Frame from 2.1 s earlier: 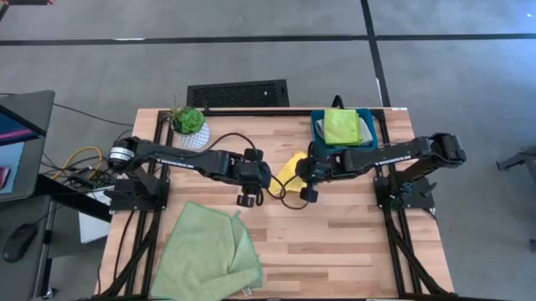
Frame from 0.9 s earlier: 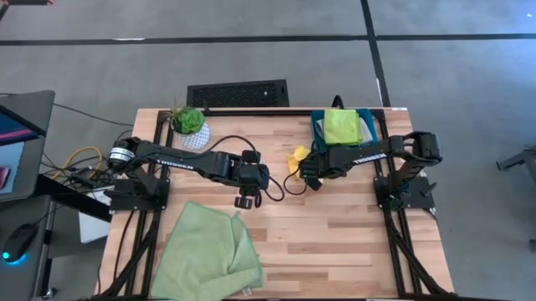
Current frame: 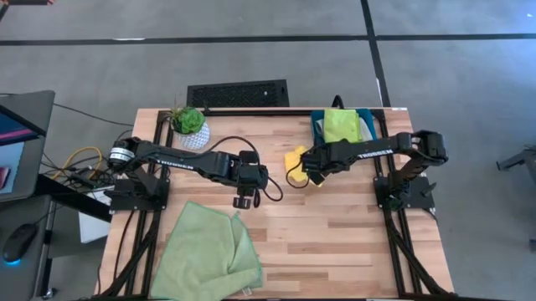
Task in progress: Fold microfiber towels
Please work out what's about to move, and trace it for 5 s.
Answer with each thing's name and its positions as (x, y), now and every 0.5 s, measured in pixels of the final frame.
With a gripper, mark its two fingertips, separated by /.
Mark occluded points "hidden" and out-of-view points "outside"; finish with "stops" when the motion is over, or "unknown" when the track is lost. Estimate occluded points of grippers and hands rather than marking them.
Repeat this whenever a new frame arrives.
yellow microfiber towel: (303, 166) (303, 166) (304, 166) (304, 166) (304, 173) (301, 198) (301, 203) stops
robot's right gripper: (325, 164)/(332, 157) (316, 169)/(323, 162) (317, 164)/(324, 159) (318, 167)/(325, 162) (320, 177)/(326, 172) (316, 202)/(320, 195) (309, 191)/(313, 184) (309, 195)/(311, 187) (309, 189)/(309, 187) (315, 184)/(315, 184) (314, 184)/(315, 181)

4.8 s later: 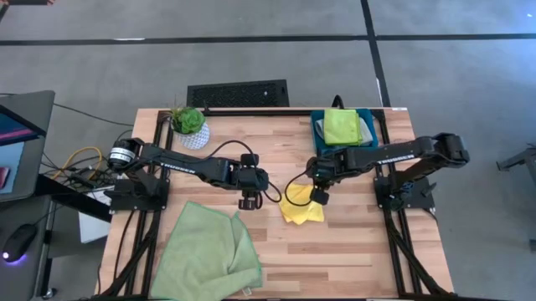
yellow microfiber towel: (301, 203) (301, 203) (301, 203) (301, 203) (304, 196) (316, 175) (331, 147) (338, 135) (341, 129) stops
robot's left gripper: (260, 179)/(260, 187) (260, 179)/(260, 187) (260, 179)/(260, 187) (260, 177)/(259, 185) (259, 173)/(259, 181) (258, 173)/(258, 181) (258, 174)/(258, 181) (258, 174)/(258, 181) (258, 174)/(258, 181) (256, 174)/(256, 181) (239, 176)/(240, 184)
robot's right gripper: (314, 182)/(315, 181) (313, 193)/(315, 187) (311, 188)/(314, 179) (311, 194)/(313, 185) (313, 186)/(313, 185) (324, 166)/(324, 166) (346, 129)/(346, 129) (351, 116)/(351, 116) (351, 111)/(351, 110) (350, 113)/(354, 107) (342, 120)/(351, 111)

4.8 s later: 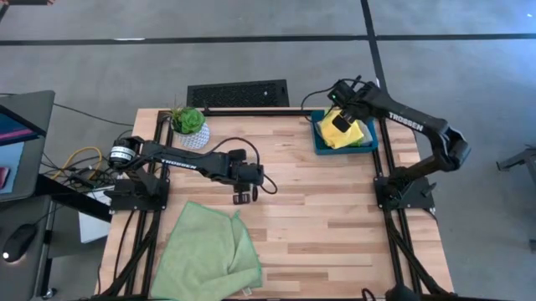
pale green microfiber towel: (207, 255) (207, 255) (207, 255) (207, 255) (207, 255) (208, 255) (208, 254) (213, 250) (224, 238) (235, 227) (237, 225)
robot's left gripper: (247, 174)/(248, 182) (229, 188)/(230, 196) (212, 219)/(214, 227) (211, 232)/(213, 239) (223, 220)/(226, 227) (238, 218)/(238, 226) (240, 225)/(239, 232) (252, 210)/(251, 218) (273, 192)/(271, 199) (299, 176)/(298, 182) (289, 176)/(287, 182)
robot's right gripper: (351, 111)/(359, 102) (332, 145)/(339, 135) (305, 190)/(308, 176) (294, 194)/(297, 180) (296, 194)/(299, 180) (296, 194)/(299, 180) (297, 197)/(299, 183) stops

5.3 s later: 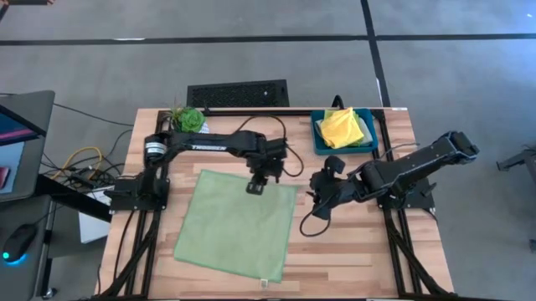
robot's left gripper: (269, 177)/(267, 184) (232, 179)/(232, 186) (208, 171)/(211, 177) (210, 169)/(213, 175) (211, 169)/(214, 175) (211, 169)/(214, 175) (211, 169)/(214, 175) (213, 167)/(216, 173) (209, 164)/(212, 169) (207, 167)/(210, 172) (206, 171)/(207, 173)
robot's right gripper: (307, 192)/(310, 179) (307, 191)/(310, 178) (302, 184)/(307, 173) (301, 190)/(301, 178) (300, 194)/(299, 184) (300, 190)/(299, 184) (300, 184)/(300, 183) (301, 175)/(301, 174) stops

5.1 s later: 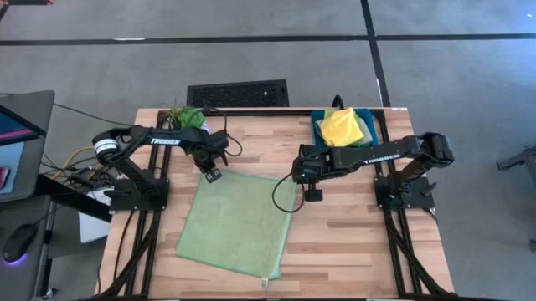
pale green microfiber towel: (238, 222) (240, 223) (235, 230) (234, 242) (233, 244) stops
robot's left gripper: (206, 172)/(207, 173) (211, 172)/(211, 172) (198, 187)/(198, 187) (186, 212)/(186, 212) (185, 235)/(185, 235) (179, 242)/(179, 242) (181, 240)/(182, 243) (181, 228)/(185, 233) (182, 211)/(188, 216) (181, 217)/(187, 220) (182, 228)/(188, 231)
robot's right gripper: (301, 175)/(301, 175) (301, 175)/(301, 175) (291, 199)/(290, 199) (288, 224)/(288, 223) (285, 245)/(285, 244) (285, 249)/(285, 249) (284, 251)/(282, 246) (282, 248)/(279, 237) stops

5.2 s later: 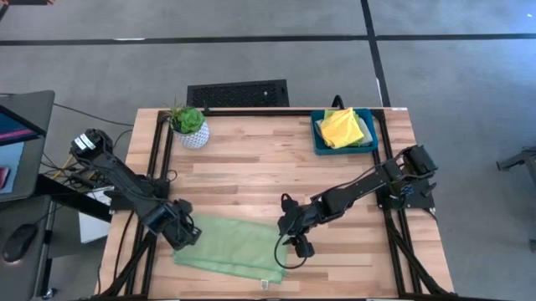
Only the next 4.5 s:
pale green microfiber towel: (231, 247) (231, 247) (231, 247) (233, 247) (243, 248) (254, 250) (261, 253) (265, 255) stops
robot's left gripper: (182, 229)/(188, 232) (178, 226)/(184, 228) (180, 231)/(186, 233) (186, 229)/(191, 232) (203, 233)/(204, 233) (234, 229)/(234, 229) (268, 241)/(268, 241) (284, 238)/(284, 239) (284, 236)/(284, 237) (282, 228)/(284, 235)
robot's right gripper: (283, 245)/(280, 235) (283, 245)/(280, 235) (284, 245)/(281, 235) (284, 244)/(281, 234) (292, 234)/(289, 224) (298, 229)/(295, 220) (303, 227)/(300, 218) (308, 225)/(305, 217) stops

